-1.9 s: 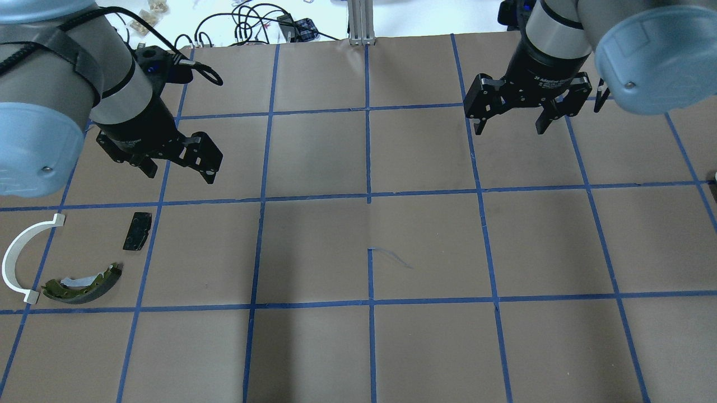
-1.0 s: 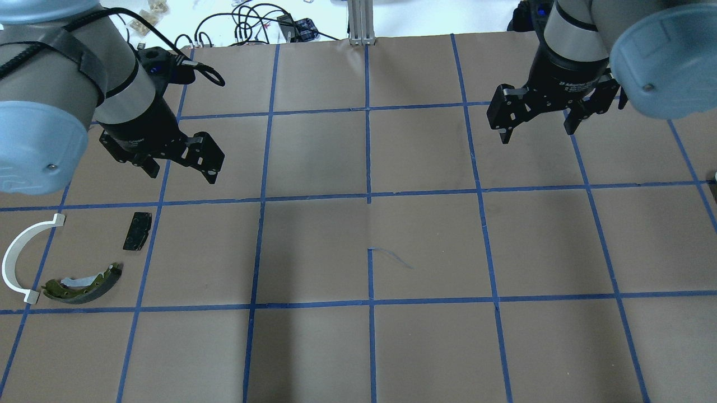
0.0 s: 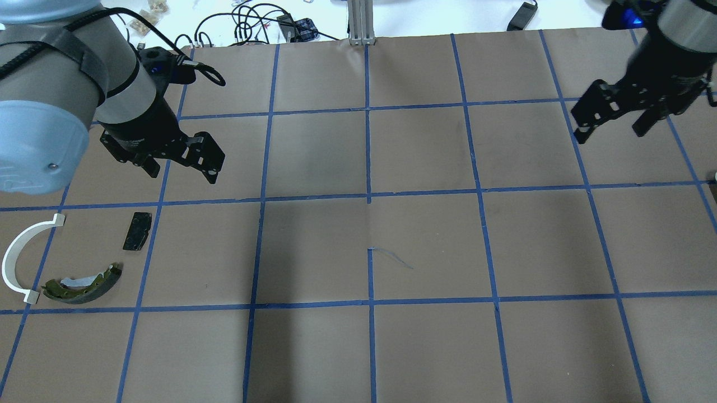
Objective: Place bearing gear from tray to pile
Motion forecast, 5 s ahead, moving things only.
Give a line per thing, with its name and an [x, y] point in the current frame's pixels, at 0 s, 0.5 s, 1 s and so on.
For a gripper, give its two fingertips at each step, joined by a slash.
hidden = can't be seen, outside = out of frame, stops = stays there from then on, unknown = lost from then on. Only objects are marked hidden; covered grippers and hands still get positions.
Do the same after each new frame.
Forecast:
robot's left gripper: [163, 173]/[215, 178] [163, 173]/[215, 178] [161, 173]/[214, 179] [158, 168]/[211, 172] [156, 163]/[209, 168] [159, 165]/[212, 170] [165, 171]/[218, 175] [168, 184]/[221, 187] stops
robot's right gripper: [582, 138]/[638, 130] outside outside outside outside outside outside outside outside [709, 156]/outside [556, 151]/[568, 149]

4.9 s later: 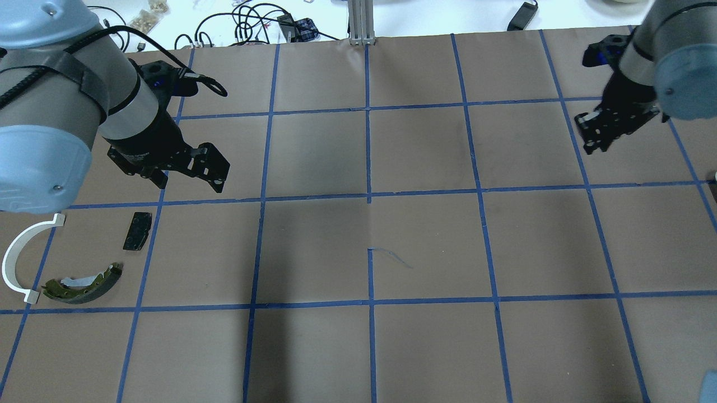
robot's left gripper: [171, 184]/[222, 188] [163, 193]/[214, 196] [164, 200]/[214, 204] [168, 200]/[217, 204] [177, 190]/[225, 193] [230, 188]/[275, 192] [292, 197]/[333, 202] [308, 206]/[347, 212] [313, 213]/[348, 219] [316, 217]/[346, 222] [320, 219]/[344, 223]
robot's right gripper: [597, 148]/[609, 146] [450, 175]/[462, 175] [357, 211]/[368, 212] [338, 224]/[350, 226] [384, 185]/[426, 183] [528, 149]/[568, 131] [669, 157]/[696, 128] outside outside outside outside

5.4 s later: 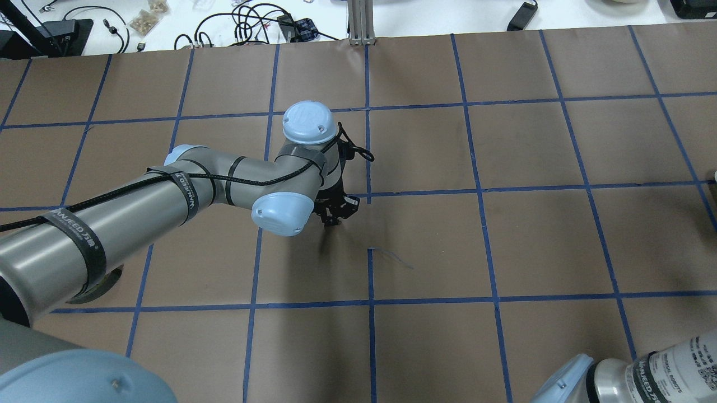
small black bearing gear: [334, 222] hidden hidden hidden hidden hidden [108, 241] [108, 241] [108, 241] [108, 241] hidden
robot's left gripper: [327, 219]/[337, 221] [308, 193]/[318, 194] [234, 170]/[245, 170] [160, 186]/[170, 186] [104, 224]/[113, 225] [101, 236]/[110, 237] [92, 231]/[122, 236] [122, 199]/[160, 202] [208, 185]/[249, 184] [290, 201]/[330, 200] [319, 217]/[359, 220]
robot's right gripper: outside outside [688, 171]/[692, 163] [530, 164]/[539, 159] [402, 200]/[414, 197] [351, 228]/[361, 227] [342, 222]/[366, 220] [409, 178]/[453, 170] [500, 141]/[553, 136] [511, 128]/[572, 122] [496, 133]/[556, 129]

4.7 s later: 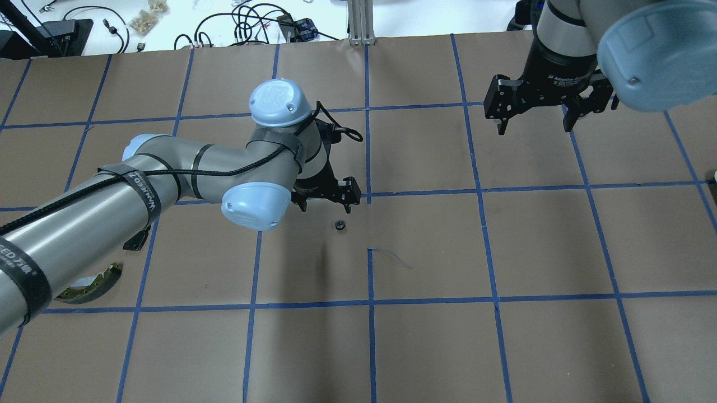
robot's left gripper: [307, 208]/[347, 209] [322, 221]/[361, 224] [328, 223]/[360, 226] [334, 226]/[351, 228] [330, 222]/[340, 223] [257, 180]/[268, 181] [151, 173]/[161, 173] [101, 212]/[109, 212] [96, 230]/[104, 231] [94, 237]/[103, 238] [93, 246]/[102, 247]

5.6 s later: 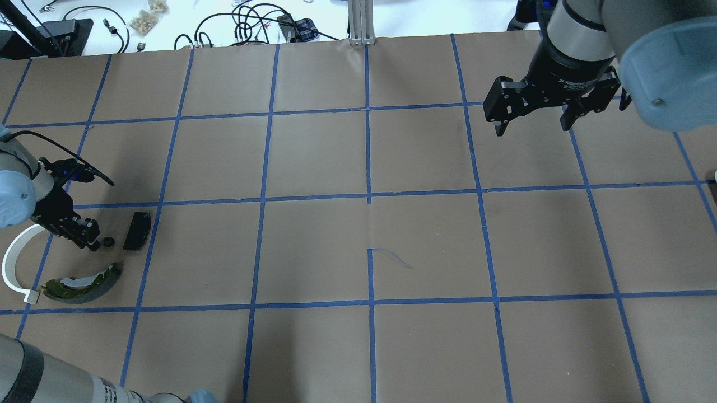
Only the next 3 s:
robot's left gripper: [89, 246]/[99, 248] [77, 237]/[104, 242] [80, 198]/[117, 201] [124, 145]/[169, 144] [182, 134]/[231, 139] [185, 142]/[235, 148] [184, 145]/[234, 151]

